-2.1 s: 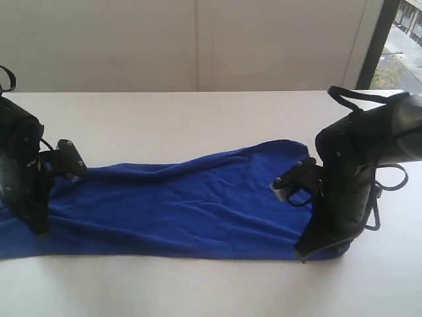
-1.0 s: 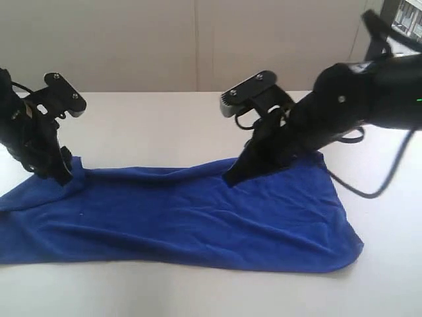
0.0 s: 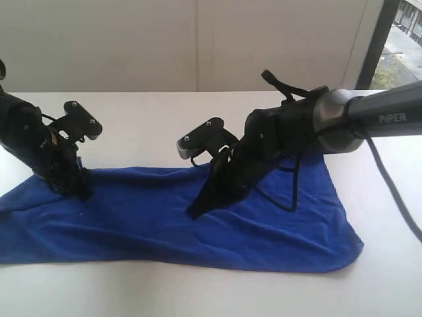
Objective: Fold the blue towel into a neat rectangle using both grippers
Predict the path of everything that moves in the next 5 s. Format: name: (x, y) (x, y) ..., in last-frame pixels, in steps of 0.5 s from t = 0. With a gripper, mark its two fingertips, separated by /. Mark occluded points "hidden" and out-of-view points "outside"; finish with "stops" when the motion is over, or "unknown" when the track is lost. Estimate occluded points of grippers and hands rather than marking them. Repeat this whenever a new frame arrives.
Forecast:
blue towel: (184, 213) (184, 213) (184, 213) (184, 213) (183, 212) (173, 207) (168, 206) (170, 207) (174, 207) stops
robot's left gripper: (63, 168)/(90, 190) (66, 176)/(91, 196) (67, 174)/(90, 193) (71, 174)/(85, 188) (69, 173)/(71, 175) (18, 154)/(21, 157) (7, 138)/(10, 140) outside/(23, 149) outside/(19, 174) (10, 213)/(12, 214) (3, 247)/(5, 248)
robot's right gripper: (209, 201)/(209, 201) (199, 219)/(199, 219) (199, 221)/(199, 221) (200, 226)/(200, 226) (200, 226)/(200, 226) (200, 227)/(200, 227) (200, 228)/(200, 228) (201, 225)/(201, 225) (271, 189)/(271, 189) (310, 240)/(310, 240) (329, 251)/(329, 251)

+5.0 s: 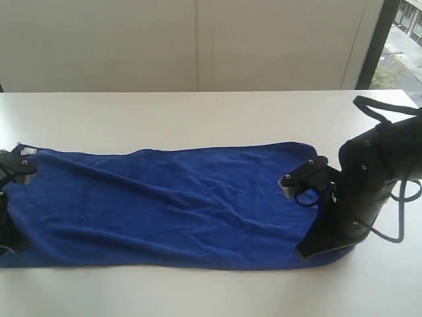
blue towel: (175, 207) (176, 208) (179, 211) (190, 220) (198, 227) (199, 227) (200, 224) (201, 219) stops
robot's left gripper: (3, 247)/(5, 248) outside outside outside outside (1, 229)/(3, 230) (13, 232)/(16, 232) (15, 236)/(17, 237) (17, 245)/(19, 245) (7, 259)/(9, 260) (2, 270)/(4, 271)
robot's right gripper: (329, 251)/(329, 251) (332, 257)/(332, 257) (339, 267)/(339, 267) (361, 291)/(362, 291) (392, 285)/(392, 285) (342, 196)/(342, 196) (322, 185)/(322, 185) (329, 172)/(329, 172) (319, 160)/(319, 160) (322, 166)/(322, 166) (324, 165)/(324, 165)

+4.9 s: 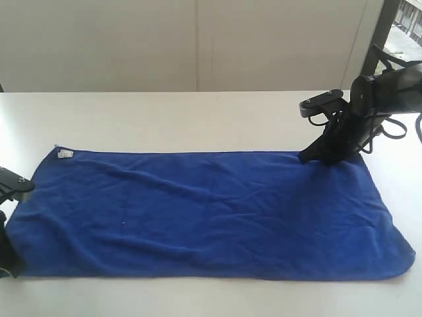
robot's left gripper: (2, 268)/(5, 269) outside outside outside (38, 169)/(40, 170) (57, 153)/(59, 154) (71, 163)/(73, 163) (72, 160)/(74, 160) (66, 160)/(68, 161) (63, 160)/(65, 161) (57, 143)/(59, 144)
robot's right gripper: (324, 165)/(324, 165) (324, 165)/(324, 165) (324, 165)/(324, 165) (322, 141)/(322, 141) (340, 179)/(340, 179) (355, 238)/(355, 238) (373, 263)/(373, 263) (383, 264)/(383, 264) (389, 271)/(389, 271) (389, 272)/(389, 272) (385, 234)/(386, 234)

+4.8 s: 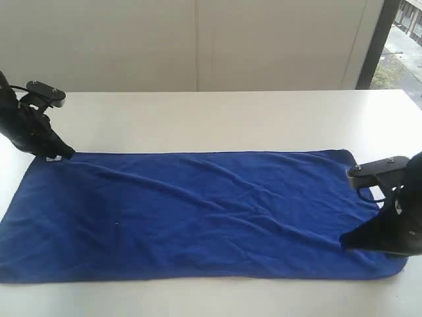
robot's left gripper: (59, 156)/(61, 156) (53, 158)/(55, 159) (41, 195)/(43, 195) (38, 229)/(40, 230) (27, 240)/(30, 240) (16, 259)/(19, 260) (12, 273)/(14, 273) (4, 277)/(7, 277) (2, 276)/(5, 276) outside/(18, 247) outside
robot's right gripper: (388, 259)/(388, 259) (368, 173)/(368, 173) (353, 148)/(353, 148) (340, 162)/(340, 162) (335, 159)/(335, 159) (334, 155)/(334, 155) (334, 156)/(335, 156) (341, 153)/(341, 153) (344, 138)/(344, 138) (354, 99)/(355, 99) (371, 102)/(384, 101)

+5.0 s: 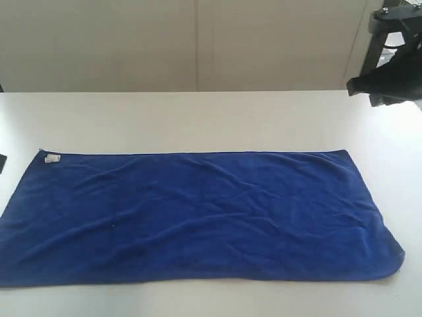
robot's right gripper: (371, 102)/(384, 101) (376, 187)/(402, 189) (308, 164)/(308, 164) (238, 150)/(238, 150) (346, 197)/(347, 197) (377, 254)/(418, 253) (381, 257)/(417, 264) (375, 242)/(408, 250) (364, 202)/(394, 204) (354, 202)/(380, 204) (351, 196)/(378, 198)

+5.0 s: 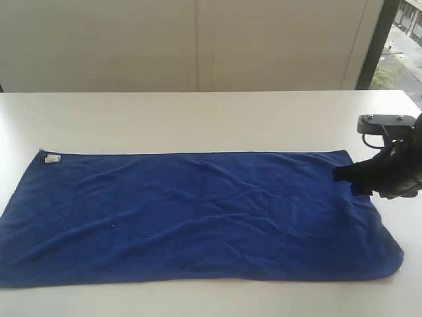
blue towel: (194, 218) (194, 218) (193, 218) (190, 219) (187, 219) (175, 219) (157, 219) (140, 219) (131, 218) (121, 218) (112, 218)
robot's right gripper: (351, 196)/(378, 198) (348, 203)/(380, 205) (346, 204)/(363, 204) (358, 205)/(359, 205) (346, 186)/(348, 186) (306, 166)/(307, 166) (263, 161)/(264, 161) (215, 149)/(216, 148) (167, 147)/(169, 147) (128, 138)/(129, 138) (80, 154)/(82, 154)

